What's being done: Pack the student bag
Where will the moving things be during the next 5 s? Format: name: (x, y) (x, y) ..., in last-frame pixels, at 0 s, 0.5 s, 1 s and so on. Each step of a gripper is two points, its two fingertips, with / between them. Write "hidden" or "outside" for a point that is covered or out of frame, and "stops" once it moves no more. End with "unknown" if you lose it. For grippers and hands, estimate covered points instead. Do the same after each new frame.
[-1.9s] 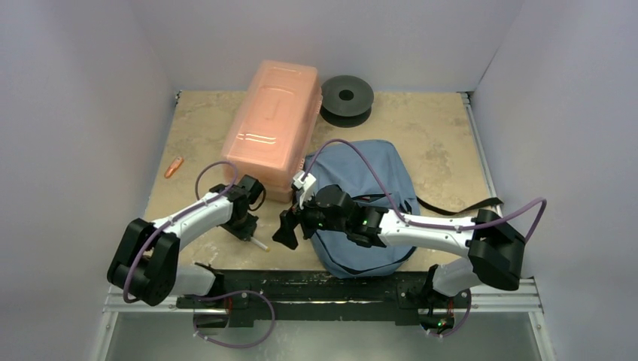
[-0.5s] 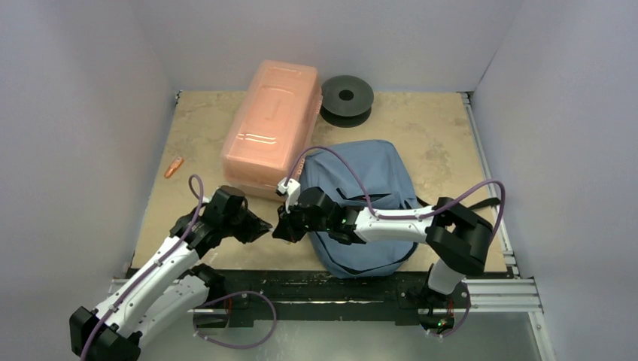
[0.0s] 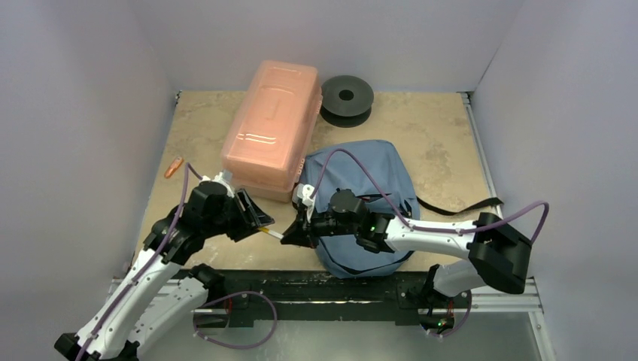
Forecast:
white pen with yellow cap: (275, 234) (278, 238) (281, 242) (260, 236) hidden hidden hidden hidden hidden hidden hidden
orange highlighter: (173, 167) (173, 167) (173, 167) (173, 167) hidden hidden hidden (174, 168) (184, 167) (194, 166) (199, 166)
robot's left gripper: (262, 228)/(273, 221) (267, 240)/(274, 237) (269, 241)/(274, 240) (261, 236)/(263, 236) (196, 205)/(199, 203) (163, 156)/(165, 154) (161, 154)/(163, 152) (165, 155)/(166, 154) (167, 165)/(168, 163) (183, 175)/(184, 173) (175, 156)/(176, 154)
robot's right gripper: (281, 240)/(281, 238) (285, 243)/(285, 242) (286, 246)/(286, 244) (285, 256)/(287, 227) (295, 224)/(311, 198) stops

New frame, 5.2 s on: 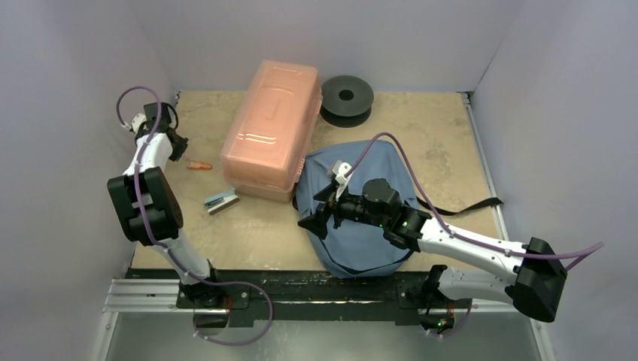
white pen with yellow cap: hidden hidden hidden hidden (206, 196) (268, 209) (297, 225) (352, 215) (367, 207) (368, 200) (368, 196)
light blue stapler: (221, 201) (222, 204) (227, 213) stops
orange highlighter: (199, 166) (202, 196) (201, 195) (206, 210) (214, 230) stops
robot's left gripper: (181, 155)/(182, 153) (205, 196)/(206, 194) (169, 178)/(171, 176) (184, 181)/(185, 179) (203, 204)/(204, 202) (265, 198)/(267, 198) (294, 222)/(295, 223) (294, 190)/(308, 195) (321, 188)/(338, 192) (327, 197)/(343, 199) (323, 211)/(335, 212)
robot's right gripper: (299, 222)/(313, 197) (298, 222)/(312, 198) (298, 222)/(312, 198) (298, 222)/(312, 198) (298, 220)/(314, 197) (303, 223)/(317, 198) (303, 239)/(307, 218) (345, 220)/(346, 219) (373, 220)/(374, 220) (362, 208)/(364, 208) (366, 190)/(367, 191)

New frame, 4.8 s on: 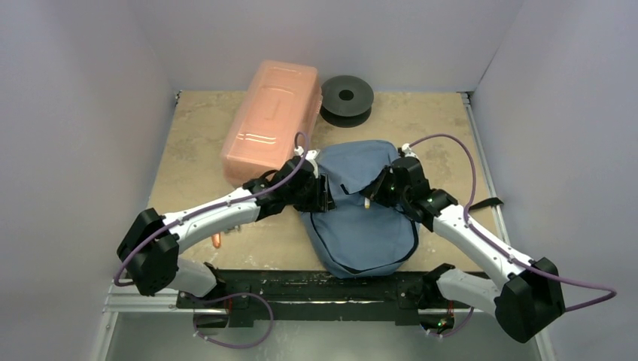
light blue stapler: (228, 215) hidden hidden (228, 215) (228, 215) (228, 215) (230, 214) (231, 213) (281, 221) (323, 221) (343, 207)
robot's left gripper: (324, 206)/(336, 207) (325, 211)/(338, 211) (325, 213)/(338, 213) (230, 229)/(255, 218) (205, 241)/(224, 220) (215, 232)/(226, 220) (227, 228)/(231, 223) (230, 229)/(232, 228) (285, 240)/(287, 240) (311, 235)/(313, 235) (318, 228)/(323, 229)
robot's right gripper: (364, 192)/(366, 192) (355, 181)/(373, 186) (367, 190)/(371, 190) (354, 201)/(369, 196) (350, 205)/(363, 198) (349, 205)/(360, 198) (348, 205)/(358, 199) (344, 208)/(355, 201) (314, 211)/(327, 208) (320, 218)/(336, 220) (329, 220)/(333, 221)

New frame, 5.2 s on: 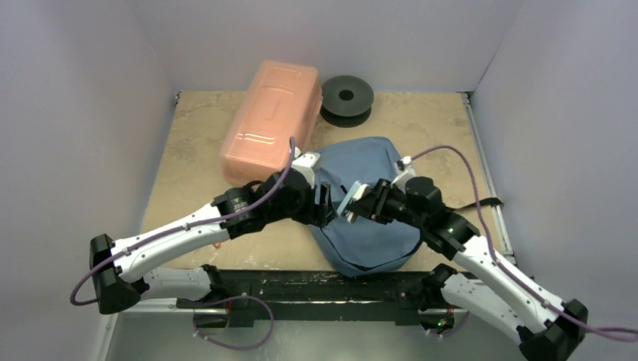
light blue stapler: (350, 201) (378, 201) (385, 201) (373, 199) (370, 199) (368, 196) (375, 181) (381, 168) (382, 172) (373, 170) hidden
blue backpack: (360, 205) (360, 205) (360, 205) (360, 205) (361, 205) (361, 205) (366, 198) (370, 192) stops
robot's left gripper: (316, 208)/(336, 214) (358, 167)/(374, 186) (364, 180)/(365, 181) (365, 180)/(366, 181) (367, 180)/(368, 181) (367, 181)/(367, 181) (377, 183)/(378, 184) (368, 152)/(383, 163) (370, 160)/(375, 164) (370, 163)/(371, 164) (363, 163)/(370, 167)
robot's right gripper: (349, 206)/(354, 208) (387, 201)/(395, 204) (376, 206)/(383, 209) (369, 201)/(372, 205) (369, 197)/(369, 203) (368, 195)/(368, 201) (373, 165)/(375, 171) (372, 167)/(374, 172) (373, 171)/(379, 177) (375, 168)/(375, 168) (379, 163)/(381, 164)

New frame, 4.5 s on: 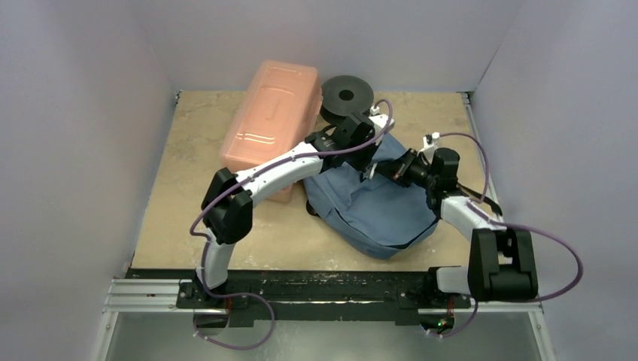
orange highlighter: hidden hidden hidden (216, 234) (217, 233) (219, 233) (262, 221) (305, 203) (327, 197) (349, 191) (371, 185)
robot's left gripper: (371, 163)/(371, 164) (364, 163)/(370, 166) (248, 207)/(261, 207) (208, 235)/(224, 223) (209, 237)/(224, 224) (216, 233)/(220, 228) (259, 221)/(262, 218) (306, 205)/(309, 202) (317, 202)/(326, 194) (337, 185)/(353, 184) (337, 200)/(352, 201)
robot's right gripper: (375, 168)/(376, 168) (378, 163)/(380, 164) (377, 166)/(394, 167) (367, 173)/(385, 171) (367, 175)/(383, 172) (366, 176)/(381, 173) (327, 209)/(337, 202) (307, 218)/(313, 216) (323, 208)/(324, 208) (383, 191)/(384, 192) (369, 193)/(370, 194)

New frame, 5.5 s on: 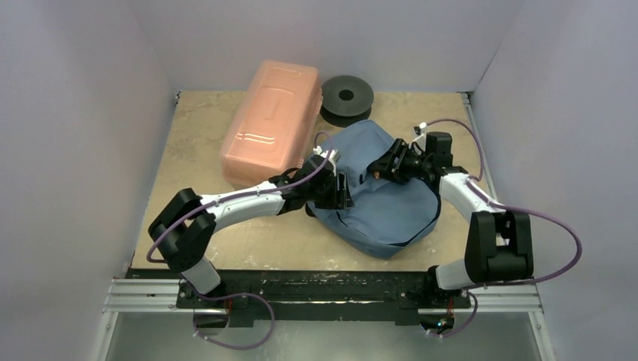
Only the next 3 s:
robot's left gripper: (339, 205)/(353, 205) (337, 207)/(351, 207) (332, 206)/(347, 206) (337, 202)/(351, 202) (343, 188)/(359, 188) (349, 191)/(350, 191) (347, 193)/(352, 194)
robot's right gripper: (369, 166)/(379, 174) (366, 174)/(366, 174) (366, 171)/(379, 171) (355, 176)/(362, 174) (362, 174)/(362, 173) (394, 163)/(395, 163) (415, 153)/(421, 156)

